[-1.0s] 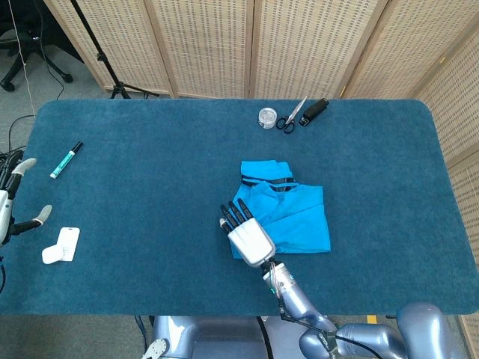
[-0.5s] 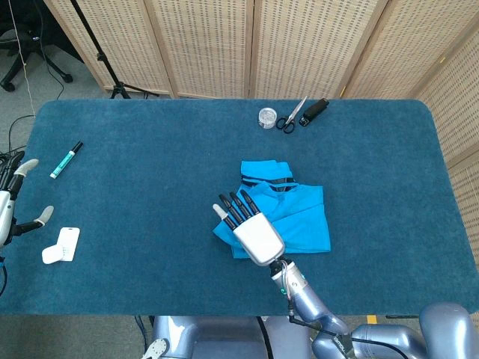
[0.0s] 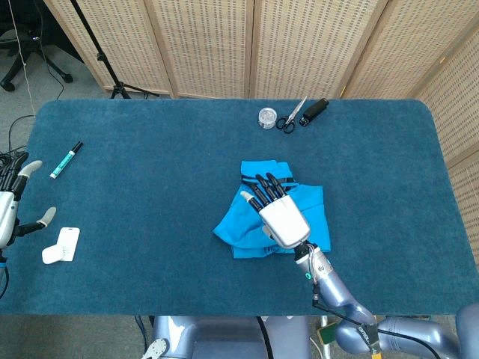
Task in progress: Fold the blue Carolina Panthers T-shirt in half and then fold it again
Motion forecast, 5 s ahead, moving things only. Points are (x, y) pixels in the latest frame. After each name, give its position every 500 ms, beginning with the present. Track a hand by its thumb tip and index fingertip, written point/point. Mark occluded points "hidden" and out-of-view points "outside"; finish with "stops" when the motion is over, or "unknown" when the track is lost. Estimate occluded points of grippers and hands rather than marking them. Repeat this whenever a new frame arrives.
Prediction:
right robot hand: (264, 229)/(242, 193) (258, 210)/(241, 177) (260, 198)/(250, 166) (261, 201)/(254, 180) (261, 200)/(257, 184) (260, 198)/(257, 186) (257, 194)/(256, 188) (255, 191)/(256, 191) (250, 190)/(251, 191) (238, 189)/(239, 190) (234, 191)/(232, 186)

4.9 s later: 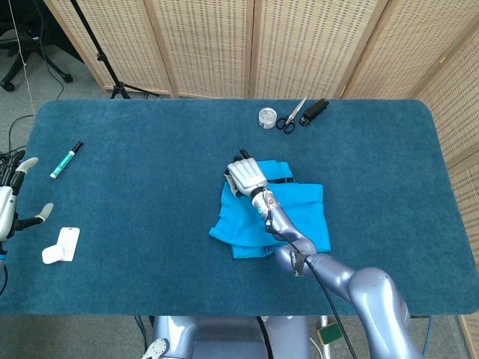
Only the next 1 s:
right robot hand: (234, 190)/(234, 191) (236, 193)/(223, 166) (253, 190)/(236, 146)

